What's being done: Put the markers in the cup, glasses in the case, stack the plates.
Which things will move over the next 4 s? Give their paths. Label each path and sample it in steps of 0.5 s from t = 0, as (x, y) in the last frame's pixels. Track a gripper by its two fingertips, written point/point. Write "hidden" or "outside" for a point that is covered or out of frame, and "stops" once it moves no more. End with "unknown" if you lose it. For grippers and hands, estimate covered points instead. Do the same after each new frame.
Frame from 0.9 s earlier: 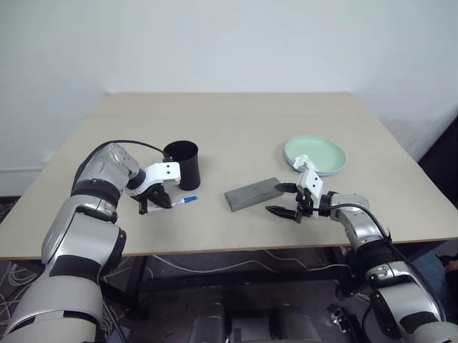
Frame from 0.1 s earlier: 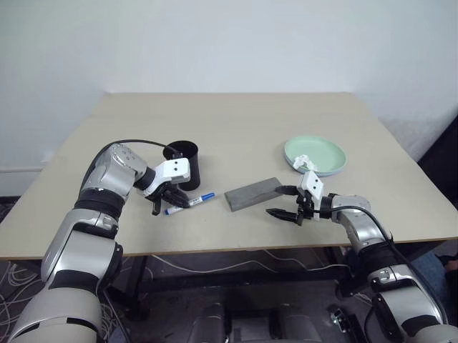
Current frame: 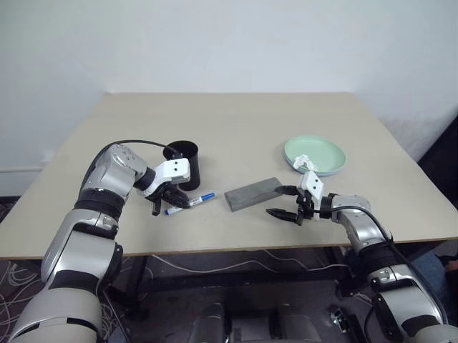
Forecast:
white marker with blue cap: (190, 203) (240, 169) (237, 149) (194, 103) (177, 119) (176, 137) (184, 166) (182, 167) (180, 168)
left gripper: (188, 200)/(189, 207) (237, 168)/(241, 174) (233, 150)/(239, 156) (190, 106)/(199, 108) (174, 121)/(182, 122) (170, 131)/(182, 136) (167, 127)/(193, 137) (180, 161)/(199, 172) (182, 185)/(202, 196)
right gripper: (275, 189)/(266, 209) (271, 194)/(263, 217) (269, 194)/(260, 217) (268, 194)/(260, 218) (267, 196)/(258, 219) (266, 197)/(258, 221) (266, 197)/(258, 221) (278, 173)/(266, 193) (311, 171)/(296, 188)

